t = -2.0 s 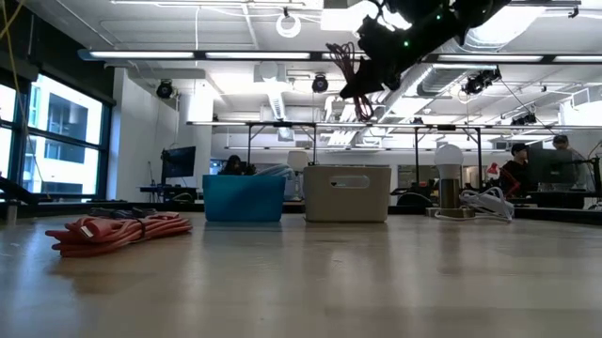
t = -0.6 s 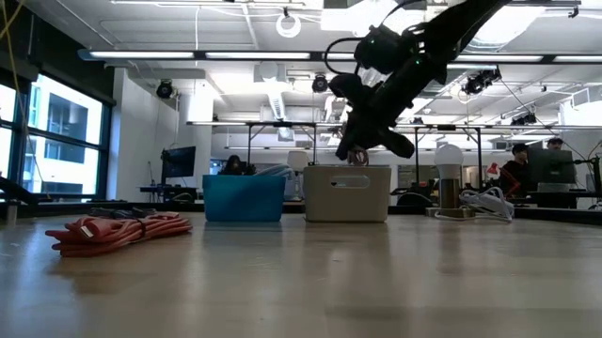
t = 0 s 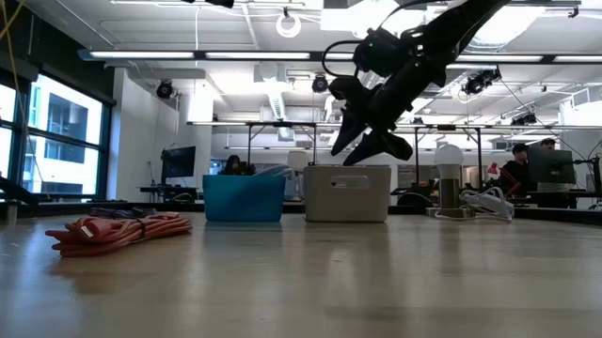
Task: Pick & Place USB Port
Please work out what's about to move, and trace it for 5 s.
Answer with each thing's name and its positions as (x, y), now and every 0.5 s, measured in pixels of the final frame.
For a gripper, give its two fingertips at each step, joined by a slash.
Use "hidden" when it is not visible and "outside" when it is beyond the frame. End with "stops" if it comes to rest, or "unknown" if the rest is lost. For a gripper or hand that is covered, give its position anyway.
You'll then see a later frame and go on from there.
robot's left gripper: outside outside outside (247, 2)/(240, 0) (258, 9)/(254, 8) (275, 34)/(271, 33) (289, 35)/(286, 33) (283, 18)/(280, 16) (279, 11)/(276, 8) (279, 10)/(276, 7) outside
robot's right gripper: (333, 154)/(344, 164) (336, 78)/(336, 99) outside (521, 13)/(492, 31) outside/(566, 48) outside outside outside outside outside outside

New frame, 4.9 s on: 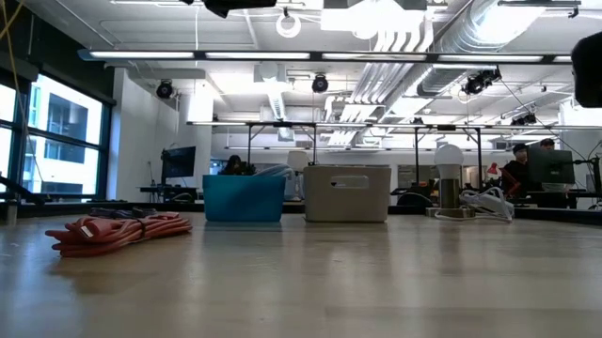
red cable bundle: hidden hidden hidden hidden hidden (432, 40) (357, 47) (338, 74) (334, 106) (329, 138) (339, 151)
robot's left gripper: outside outside outside outside outside outside (269, 11)/(269, 12) (268, 42)/(267, 45) (267, 44)/(267, 46) (270, 41)/(268, 43) (266, 44)/(263, 45)
robot's right gripper: outside outside outside outside (598, 99)/(594, 99) (394, 15)/(393, 15) (344, 45)/(344, 45) (329, 97)/(329, 98) (327, 126)/(327, 126) (328, 139)/(328, 139) (335, 149)/(336, 149)

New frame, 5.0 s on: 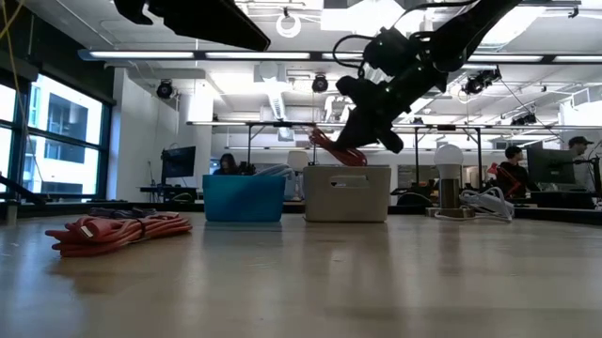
robot's left gripper: (266, 44)/(263, 45) (258, 58)/(253, 59) (252, 63)/(247, 64) (236, 78)/(229, 80) (167, 69)/(159, 68) (132, 100)/(125, 104) (123, 124)/(116, 127) (122, 138)/(115, 139) (133, 148)/(119, 149) (131, 152)/(115, 154) (110, 169)/(90, 168)
robot's right gripper: (335, 149)/(336, 149) (337, 154)/(337, 155) (330, 148)/(337, 154) (299, 96)/(302, 108) (330, 5)/(321, 23) outside/(352, 1) outside outside/(355, 4) outside outside outside

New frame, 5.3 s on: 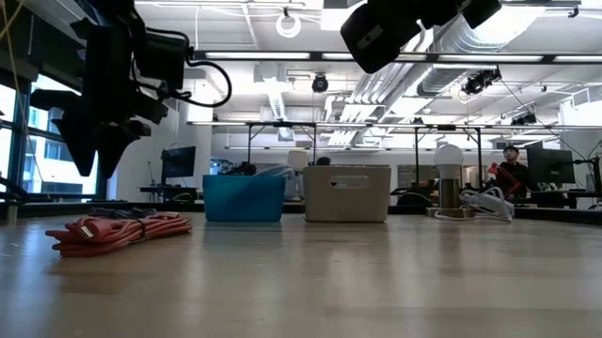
black cable bundle: (123, 215) (123, 215) (123, 215) (123, 215) (123, 215) (123, 215) (123, 215) (123, 215) (132, 211) (158, 184) (183, 118)
blue plastic bin: (244, 198) (244, 198) (244, 198) (244, 198) (244, 198) (244, 198) (244, 198) (244, 198) (244, 198) (249, 198) (258, 198)
robot's left gripper: (105, 176)/(84, 174) (105, 177)/(88, 175) (126, 179)/(113, 176) (117, 195)/(103, 191) (145, 198)/(125, 196) (144, 198)/(121, 195) (141, 199)/(113, 197) (130, 217)/(99, 219) (124, 216)/(121, 216) (161, 191)/(161, 191) (180, 114)/(180, 114)
robot's right gripper: outside outside outside outside outside/(379, 1) outside/(377, 20) outside/(376, 20) outside/(363, 1) outside/(355, 9) outside outside

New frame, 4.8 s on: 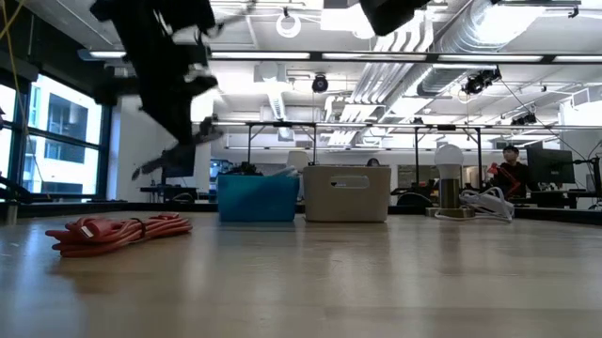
black cable bundle: (179, 152) (189, 68) (208, 31) (228, 16) (256, 9) (282, 6) (300, 6) (305, 6) (306, 6) (310, 8) (307, 11)
robot's left gripper: (187, 144)/(187, 144) (197, 58)/(196, 58) outside outside outside outside outside outside outside outside outside
robot's right gripper: outside outside/(381, 8) (360, 34)/(355, 34) outside/(340, 1) outside outside outside outside outside outside outside

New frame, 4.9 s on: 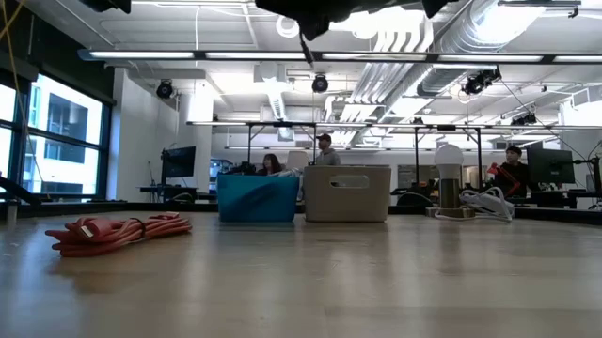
black cable bundle: (306, 11) (313, 12) (325, 12) (333, 14) (338, 22) (337, 48) (336, 75) (338, 98) (345, 122) (347, 138) (355, 164)
robot's right gripper: outside outside outside (275, 0)/(275, 0) (285, 5)/(285, 5) (306, 21)/(306, 21) (315, 82)/(315, 82) (325, 124)/(325, 124) (327, 147)/(327, 147) (332, 160)/(332, 160) (331, 160)/(337, 164)

